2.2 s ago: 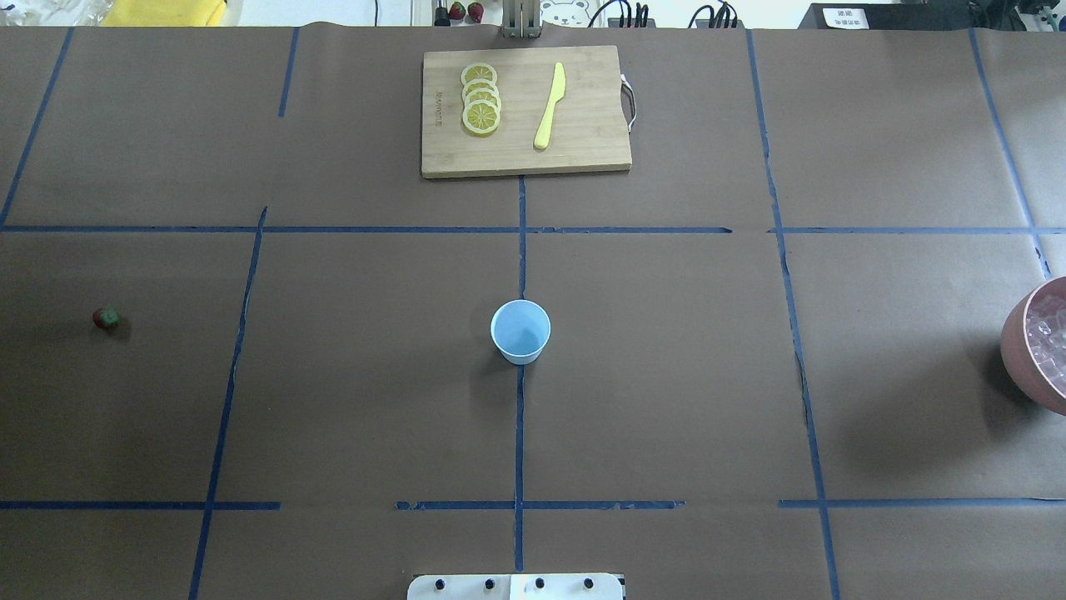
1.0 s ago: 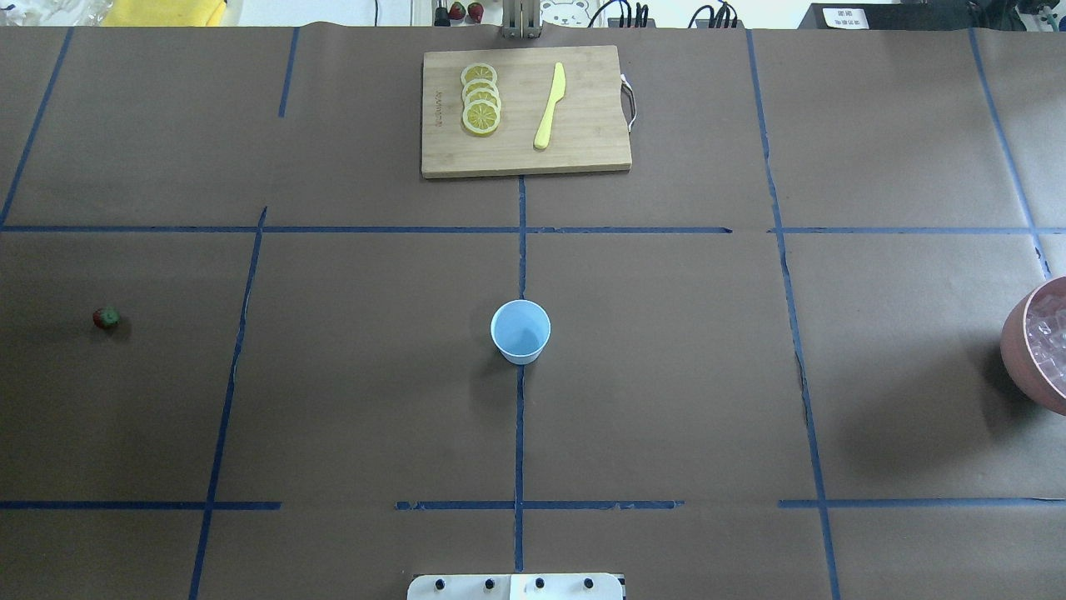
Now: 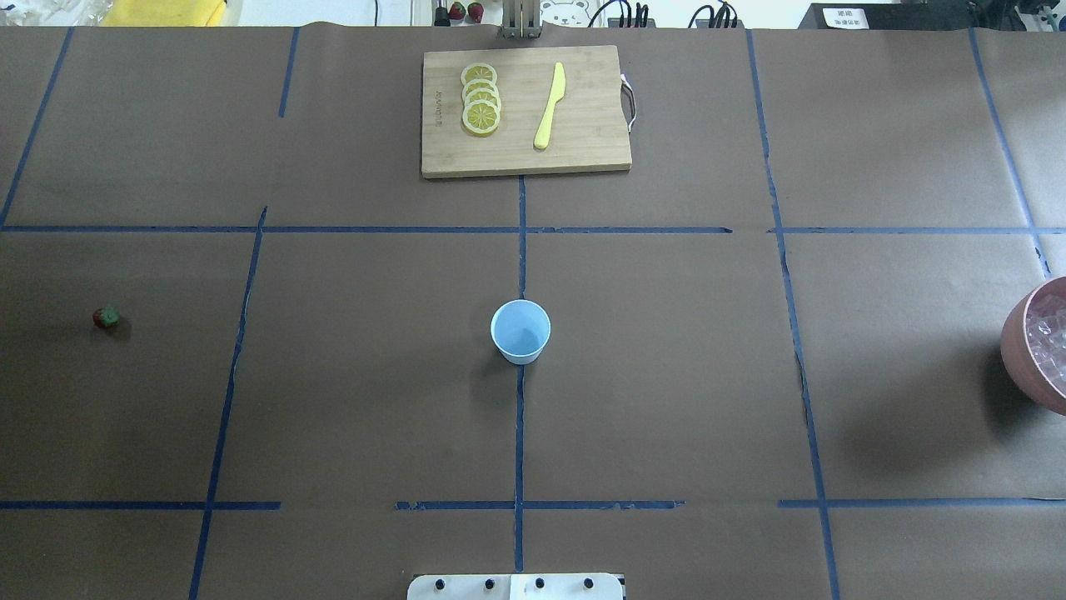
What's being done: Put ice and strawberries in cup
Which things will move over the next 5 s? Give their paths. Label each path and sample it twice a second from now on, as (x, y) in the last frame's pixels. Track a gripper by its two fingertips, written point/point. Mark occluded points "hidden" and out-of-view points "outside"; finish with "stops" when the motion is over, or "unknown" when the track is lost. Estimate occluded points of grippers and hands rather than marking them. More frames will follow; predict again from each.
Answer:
robot's right gripper: outside outside (1059, 322)/outside (1054, 331)/outside (1055, 337)/outside (1057, 341)/outside (1057, 343)/outside (1057, 346)/outside (1058, 346)/outside (1064, 341)/outside (1060, 328)/outside

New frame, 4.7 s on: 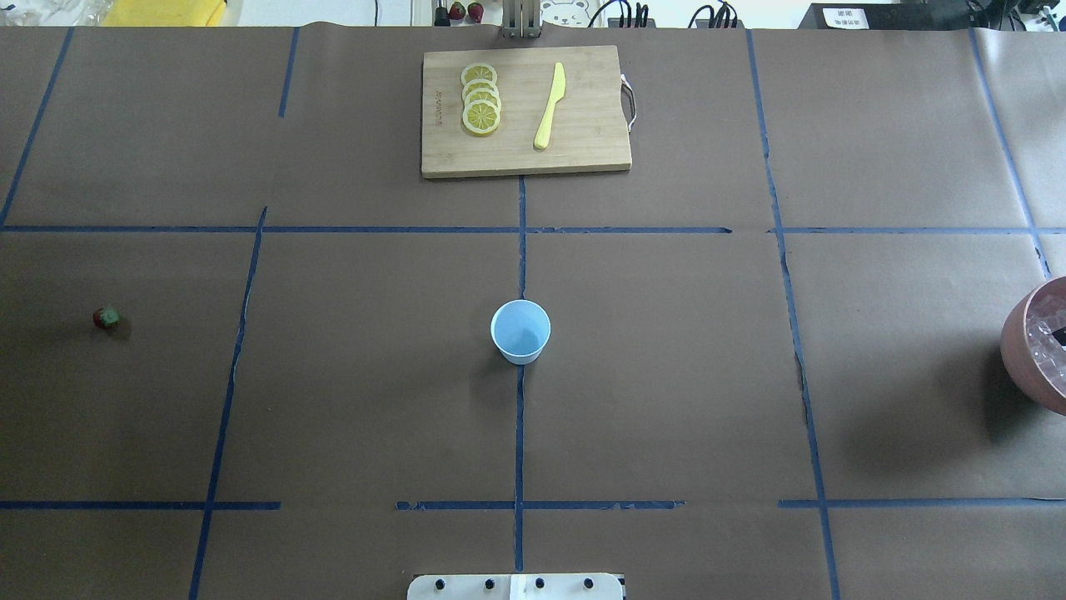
clear ice cube: hidden hidden hidden (915, 213) (709, 260) (551, 296) (507, 320) (513, 325) (518, 327) (526, 341) (526, 342)
robot's right gripper: (1061, 338)/outside outside (1051, 253)/outside (900, 198)/(917, 193) (695, 254)/(715, 251) (526, 296)/(545, 294) (495, 321)/(513, 320) (503, 324)/(521, 323) (505, 326)/(531, 324) (492, 316)/(555, 311) (602, 276)/(678, 273)

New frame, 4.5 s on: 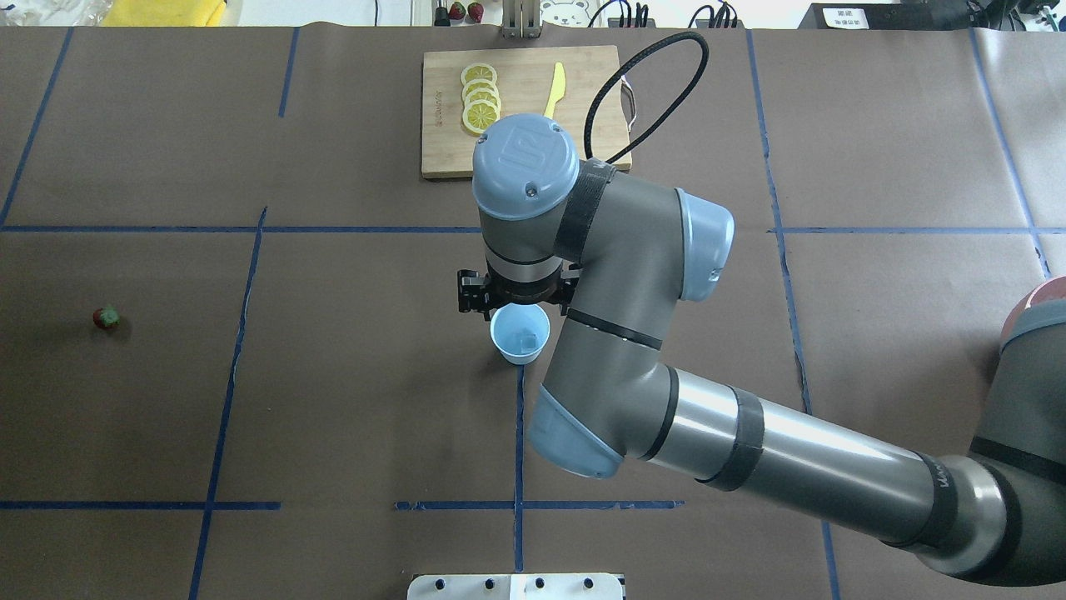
robot's right gripper: (496, 312)/(561, 308) (615, 274)/(691, 270) (788, 255)/(869, 246) (980, 257)/(1054, 240) outside outside outside outside outside outside outside

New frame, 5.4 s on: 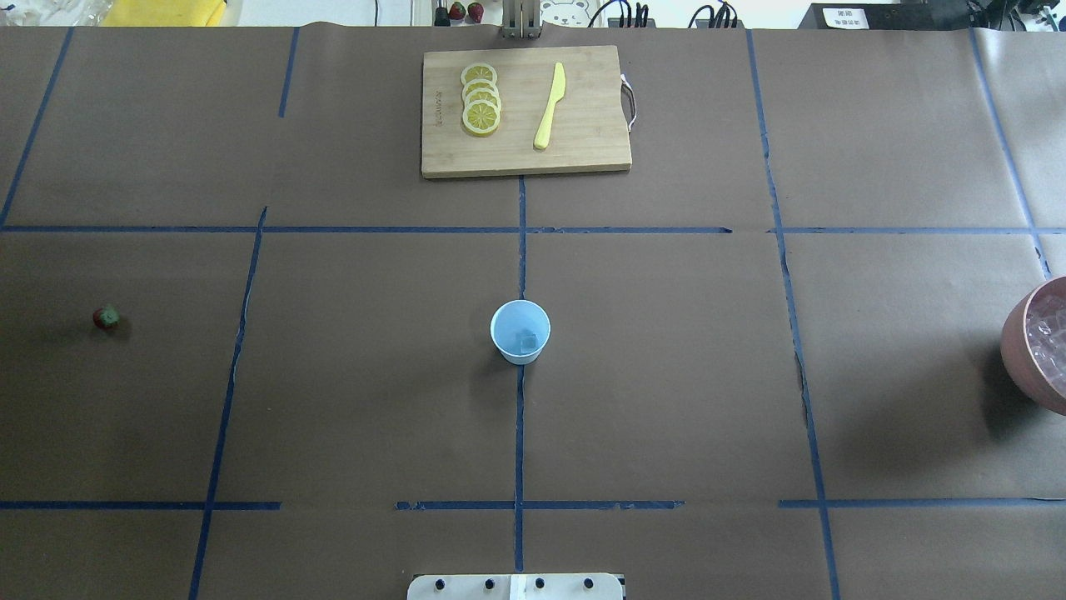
clear ice cube: hidden hidden hidden hidden hidden (1028, 243) (869, 251) (662, 261) (560, 277) (538, 299) (515, 321)
robot's right gripper: outside outside outside outside outside (1035, 262)/(1056, 259) (847, 205)/(870, 202) (625, 255)/(648, 254) (531, 307)/(551, 306) (513, 326)/(533, 325) (510, 329)/(534, 328)

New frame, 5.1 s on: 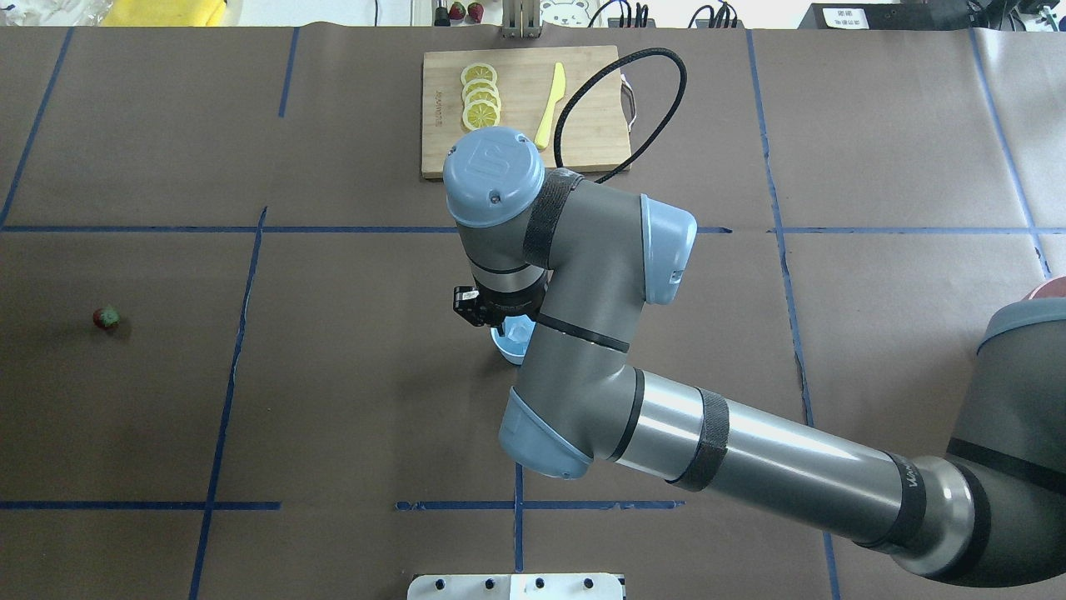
robot's right gripper: (507, 330)/(537, 329) (483, 327)/(552, 326) (536, 297)/(612, 298) (644, 290)/(720, 287) (814, 322)/(885, 310) (999, 331)/(1064, 315) outside outside outside outside outside

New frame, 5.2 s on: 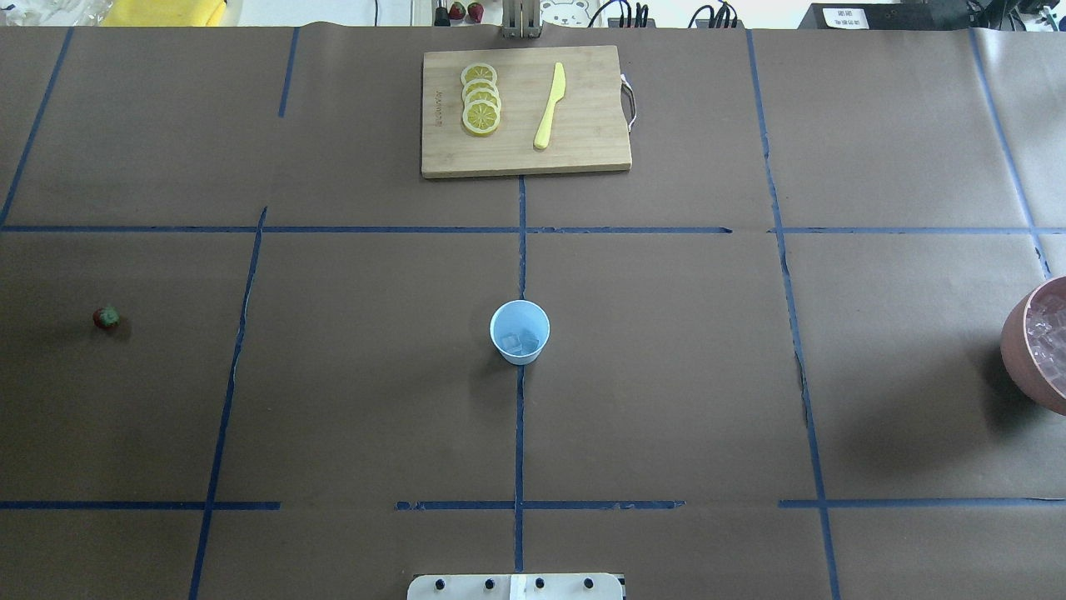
clear ice cube: hidden hidden hidden hidden (791, 267) (687, 290) (578, 314) (533, 321) (521, 324) (520, 330) (520, 336)
robot's right gripper: outside outside outside outside (857, 259)/(876, 256) (656, 293)/(676, 292) (549, 323)/(568, 322) (519, 324)/(537, 322) (512, 326)/(530, 324) (489, 327)/(543, 323) (531, 294)/(605, 292)

